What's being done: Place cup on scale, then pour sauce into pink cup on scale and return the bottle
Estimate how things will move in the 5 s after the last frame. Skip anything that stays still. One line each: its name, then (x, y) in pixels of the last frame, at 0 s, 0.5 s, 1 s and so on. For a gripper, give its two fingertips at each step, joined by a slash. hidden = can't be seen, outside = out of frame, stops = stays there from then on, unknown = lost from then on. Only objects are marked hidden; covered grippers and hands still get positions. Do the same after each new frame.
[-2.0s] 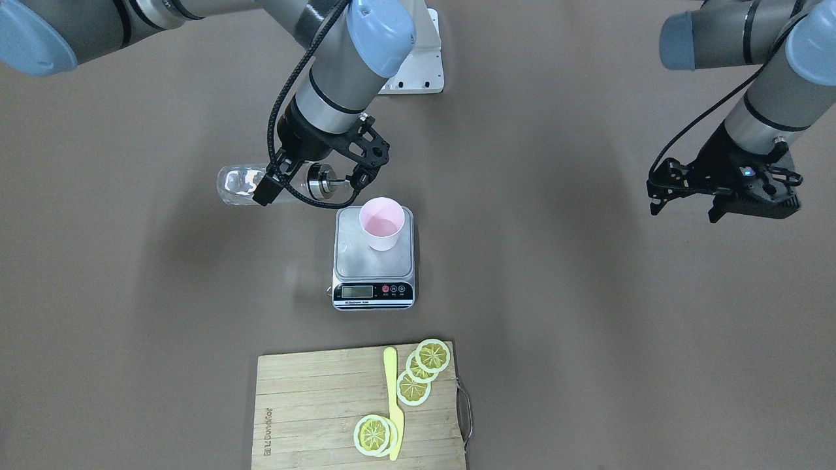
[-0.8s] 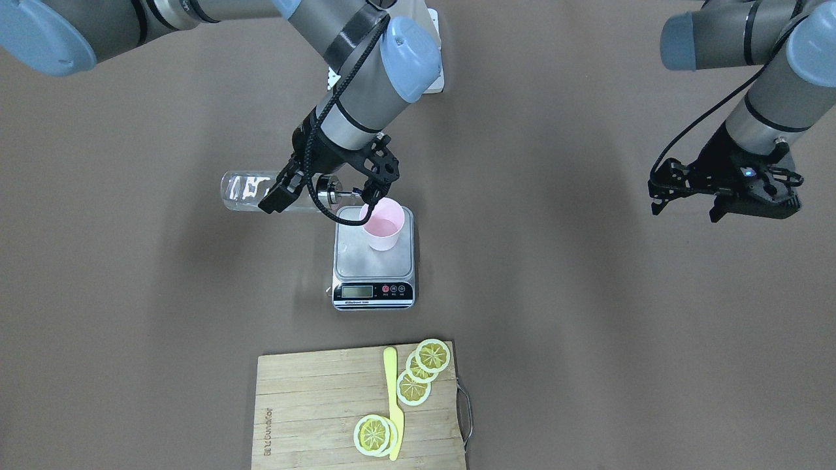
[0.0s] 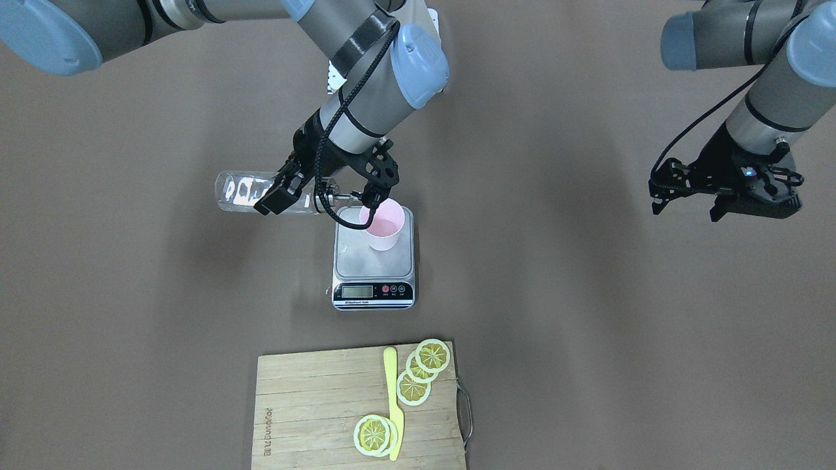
clear glass bottle with metal spout: (274, 192) (271, 190) (268, 188) (268, 186) (277, 185) (277, 182) (271, 180) (268, 178) (267, 177) (258, 169) (248, 161)
robot's right gripper: (279, 186)/(264, 213) (275, 178)/(260, 205) (270, 180)/(255, 207) (273, 179)/(258, 206) (284, 177)/(269, 204) (280, 173)/(266, 200) (275, 171)/(261, 197) (272, 171)/(257, 197) (271, 168)/(257, 194) (271, 167)/(256, 194) (266, 159)/(250, 185)

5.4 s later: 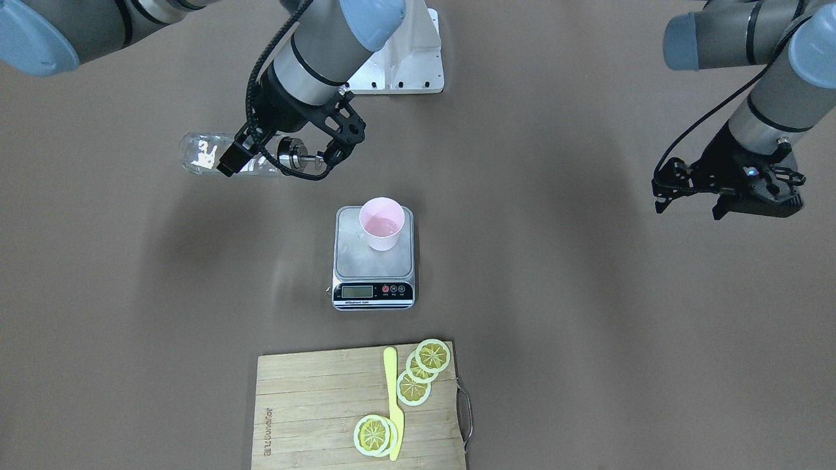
clear glass bottle with metal spout: (240, 154) (213, 153) (185, 151) (158, 152) (139, 159) (123, 168) (110, 177) (97, 185) (89, 192) (89, 197) (90, 202)
robot's right gripper: (249, 150)/(229, 175) (239, 149)/(215, 175) (205, 144)/(176, 171) (173, 148)/(141, 177) (158, 156)/(125, 185) (144, 163)/(112, 193) (130, 164)/(98, 195) (120, 182)/(90, 214) (114, 187)/(84, 218) (117, 187)/(89, 220) (116, 195)/(89, 228)

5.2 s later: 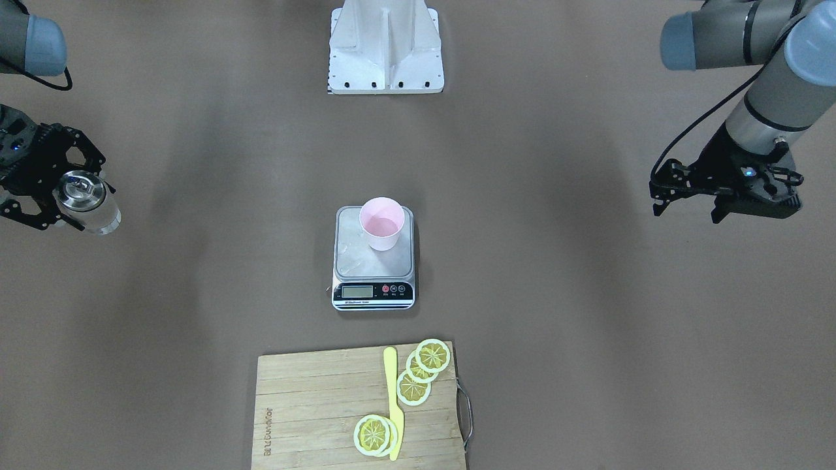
clear glass bottle with metal spout: (90, 204) (91, 206) (91, 209) (92, 213) (92, 218) (93, 224) (92, 227) (91, 228) (92, 228) (98, 226) (104, 225)
robot's right gripper: (115, 198)/(89, 230) (116, 196)/(91, 229) (115, 201)/(92, 233) (114, 206)/(91, 239) (112, 219)/(90, 251) (115, 218)/(94, 250) (114, 217)/(93, 249) (112, 219)/(91, 251) (114, 220)/(93, 251) (117, 218)/(98, 248) (125, 217)/(106, 247)

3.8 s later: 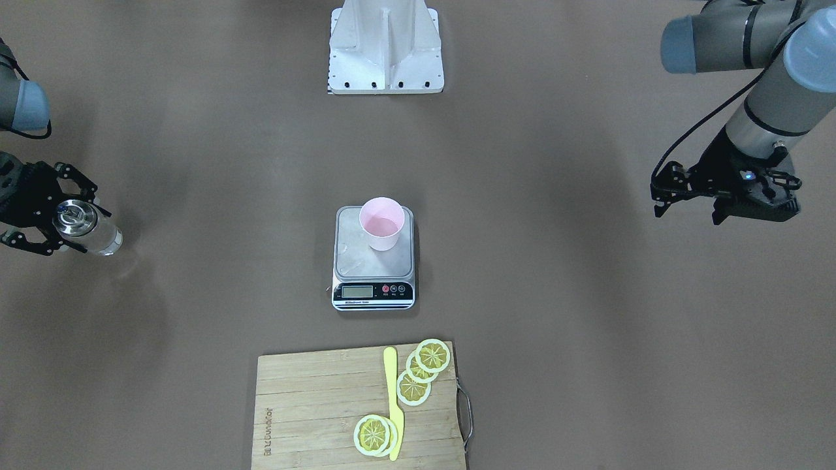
clear glass bottle with metal spout: (90, 228) (96, 227) (102, 226) (106, 225) (108, 225) (110, 225) (109, 224) (105, 222) stops
robot's left gripper: (713, 220)/(659, 213) (712, 220)/(659, 213) (713, 220)/(659, 213) (713, 220)/(659, 213) (712, 220)/(659, 213) (712, 221)/(659, 214) (712, 221)/(659, 214) (712, 221)/(659, 214) (712, 221)/(659, 214) (716, 221)/(663, 212) (752, 217)/(698, 206)
robot's right gripper: (112, 221)/(91, 252) (116, 218)/(96, 248) (123, 217)/(103, 248) (126, 217)/(107, 248) (126, 218)/(107, 249) (130, 209)/(108, 248) (112, 199)/(86, 245) (76, 194)/(46, 239) (58, 184)/(26, 227) (16, 185)/outside outside

